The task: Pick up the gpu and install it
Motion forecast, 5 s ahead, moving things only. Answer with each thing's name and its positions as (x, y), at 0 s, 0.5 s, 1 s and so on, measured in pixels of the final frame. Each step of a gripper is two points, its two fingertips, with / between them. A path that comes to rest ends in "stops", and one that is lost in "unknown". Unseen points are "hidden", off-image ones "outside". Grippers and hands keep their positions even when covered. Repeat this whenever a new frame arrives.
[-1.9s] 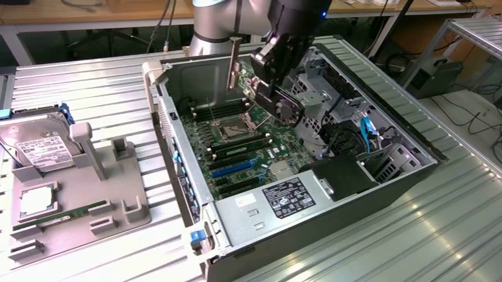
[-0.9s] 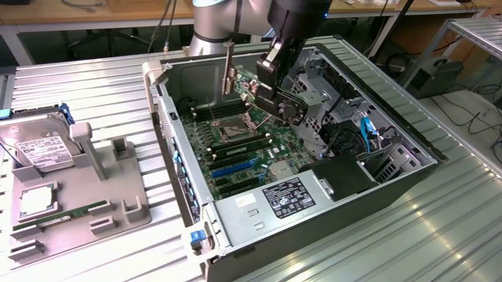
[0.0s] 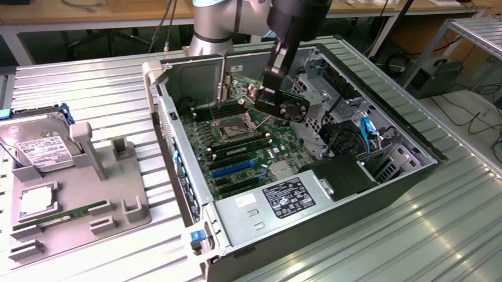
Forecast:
graphics card with black fan: (263, 97) (262, 99) (261, 100) (260, 102) (259, 106) (258, 109) (257, 113) (256, 117) (253, 121) (245, 129) (239, 136)
gripper: (271, 94)/(268, 99) (270, 95)/(268, 101) (269, 96)/(269, 102) (268, 98)/(269, 104) (267, 101)/(268, 108) (266, 104)/(268, 111) (265, 107)/(268, 114) (263, 111)/(268, 117) (260, 116)/(264, 122) (251, 123)/(255, 129) (241, 129)/(245, 135)

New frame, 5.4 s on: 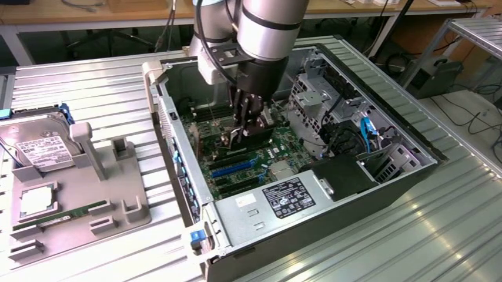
graphics card with black fan: (234, 141) (234, 143) (234, 145) (234, 148) (234, 150) (233, 152) (233, 153) stops
gripper: (239, 133)/(243, 139) (239, 137)/(243, 143) (239, 139)/(243, 146) (240, 142)/(243, 149) (239, 144)/(242, 151) (239, 146)/(242, 153) (237, 148)/(241, 155) (237, 150)/(240, 157) (236, 152)/(240, 158) stops

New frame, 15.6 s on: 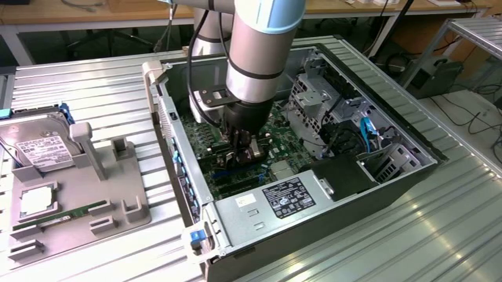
gripper: (234, 158)/(237, 165) (233, 156)/(238, 167) (234, 151)/(240, 163) (235, 147)/(240, 159) (237, 151)/(238, 152) (238, 150)/(238, 150) (238, 150)/(238, 150) (238, 150)/(238, 150) (237, 149)/(237, 149) (234, 146)/(234, 146) (233, 148)/(233, 148)

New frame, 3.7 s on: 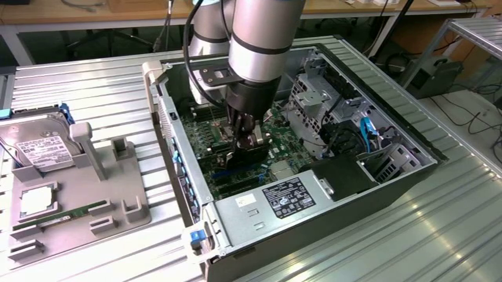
gripper: (238, 150)/(238, 150) (236, 147)/(236, 147) (234, 147)/(234, 147) (233, 149)/(233, 149) (232, 150)/(232, 151) (232, 151)/(232, 151) (232, 148)/(232, 148) (233, 145)/(234, 145) (233, 144)/(234, 146) stops

